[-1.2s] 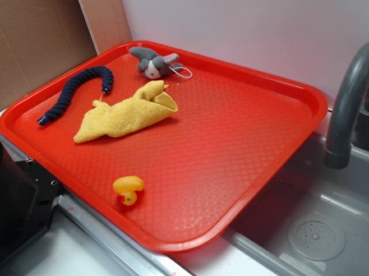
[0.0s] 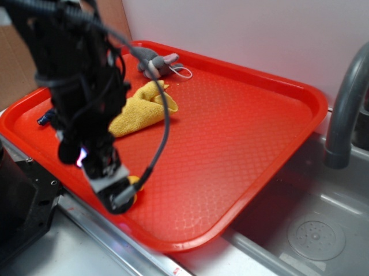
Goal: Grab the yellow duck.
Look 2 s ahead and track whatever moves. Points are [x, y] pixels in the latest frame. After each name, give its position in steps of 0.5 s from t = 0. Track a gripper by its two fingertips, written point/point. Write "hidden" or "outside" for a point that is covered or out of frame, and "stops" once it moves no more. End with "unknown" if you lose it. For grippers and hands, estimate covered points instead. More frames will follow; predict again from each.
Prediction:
yellow rubber duck: [129, 189] [128, 188] [126, 189] [112, 150] [92, 56]
robot's right gripper: [100, 169]/[126, 200] [107, 172]/[128, 205] [120, 185]/[139, 214] [122, 184]/[135, 206] [94, 60]/[110, 75]

